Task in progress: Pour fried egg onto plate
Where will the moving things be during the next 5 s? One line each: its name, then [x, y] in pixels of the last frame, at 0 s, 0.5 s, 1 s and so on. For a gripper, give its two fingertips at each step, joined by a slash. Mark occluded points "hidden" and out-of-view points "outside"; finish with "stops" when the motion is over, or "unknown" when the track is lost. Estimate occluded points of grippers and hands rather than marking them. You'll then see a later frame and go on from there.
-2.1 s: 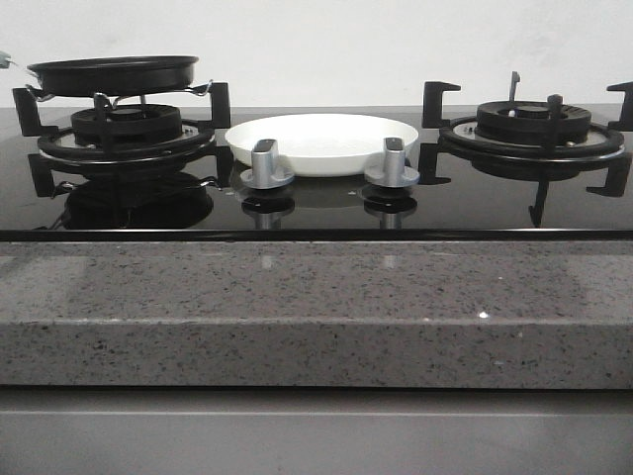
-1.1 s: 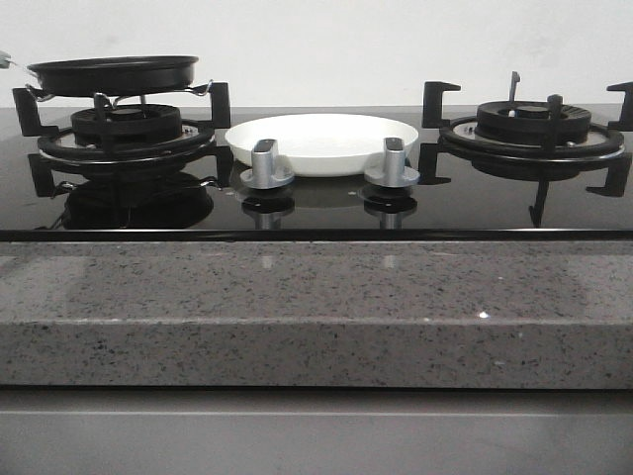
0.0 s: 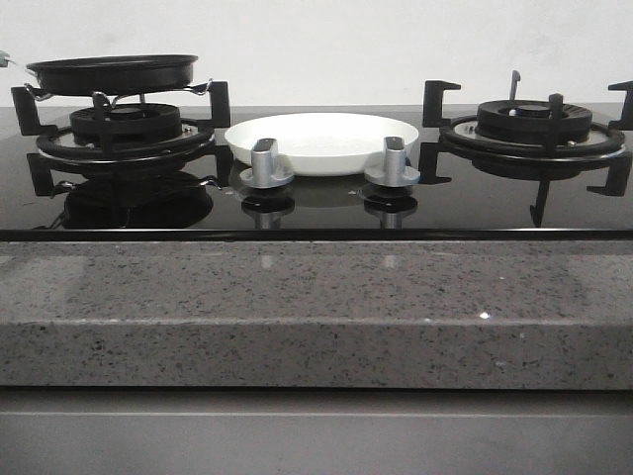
robot's right gripper: outside outside outside outside outside outside outside outside [426, 74]/[466, 75] [420, 111]/[458, 114] [404, 116]/[441, 124]

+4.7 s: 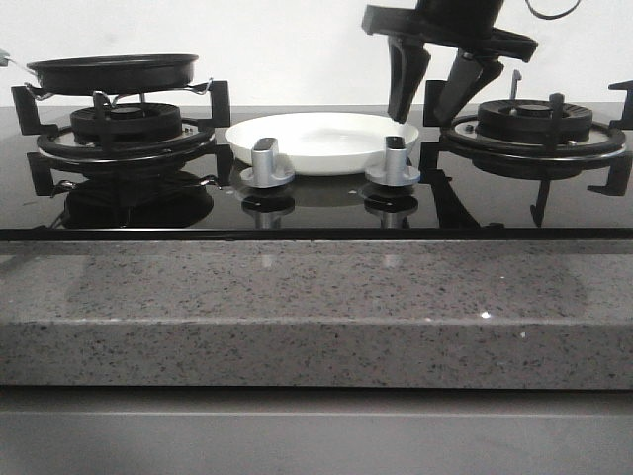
white plate: [321, 143] [321, 143] [321, 143] [320, 142] [315, 105] [305, 0] hidden [348, 17] [340, 58] [332, 98] [323, 138]
robot's right gripper: [414, 110]/[452, 115] [403, 116]/[440, 125] [412, 128]/[439, 136] [413, 134]/[418, 135] [415, 117]/[418, 118] [393, 5]/[395, 7] outside [495, 22]/[499, 24] [461, 119]/[465, 121] stops

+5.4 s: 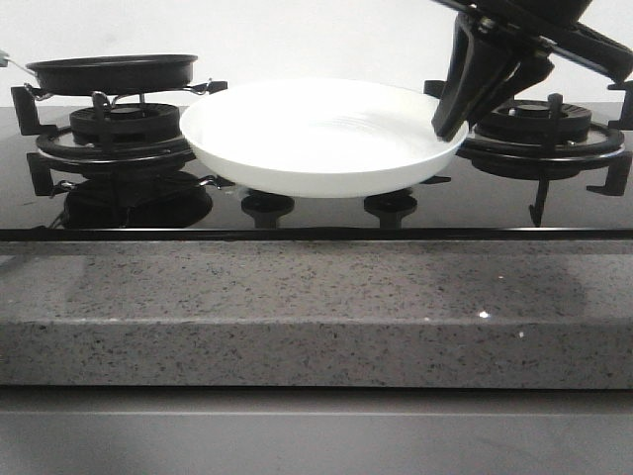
black frying pan: [112, 75] [112, 75] [112, 75] [112, 75] [112, 75] [112, 72] [111, 59] [110, 46] [121, 32] [181, 12] [245, 0]
fried egg: hidden hidden hidden hidden hidden hidden hidden hidden [120, 31] [190, 12] [255, 0]
robot's left gripper: outside outside outside outside outside [12, 60]/[21, 10] [15, 45]/[19, 25] [16, 33]/[18, 18] outside outside outside

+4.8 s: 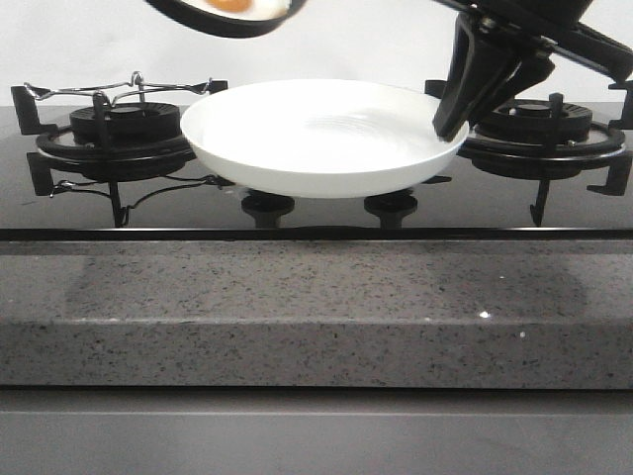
white plate: [323, 139] [323, 139] [325, 141] [326, 144] [328, 147] [328, 147] [328, 147] [328, 147] [328, 147] [327, 129] [322, 79]
black frying pan: [218, 0] [286, 0] [250, 13] [185, 31] [121, 49] [109, 68] [110, 73] stops
fried egg: [231, 0] [291, 0] [304, 35] [307, 81] [309, 128] [310, 138] [310, 138] [310, 138] [310, 138] [308, 120] [305, 70]
robot's left gripper: outside outside outside outside outside [15, 36]/[17, 15] outside outside outside outside outside
robot's right gripper: [463, 122]/[467, 124] [463, 122]/[467, 124] [466, 125]/[470, 126] [466, 125]/[470, 126] [466, 125]/[470, 126] [466, 125]/[470, 126] [466, 125]/[470, 126] [466, 125]/[470, 126] [466, 125]/[470, 126] [466, 125]/[470, 126] [456, 91]/[459, 92]

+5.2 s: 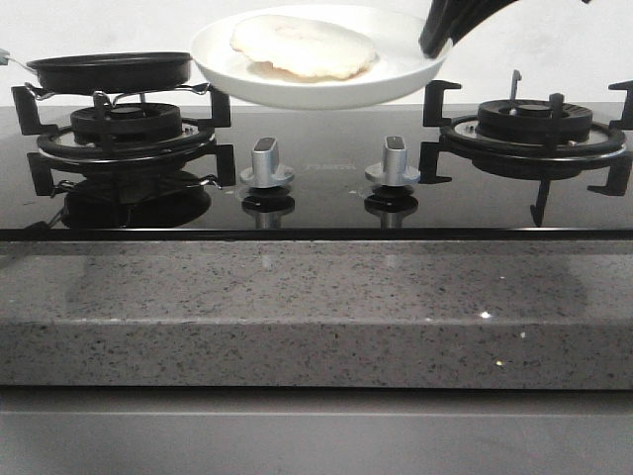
white plate: [320, 56] [327, 105] [330, 138] stops
fried egg: [304, 47] [313, 99] [318, 132] stops
robot's right gripper: [448, 48]/[452, 49] [434, 89]/[437, 90] [423, 120]/[438, 125] [425, 18]/[457, 26] outside outside outside outside stops

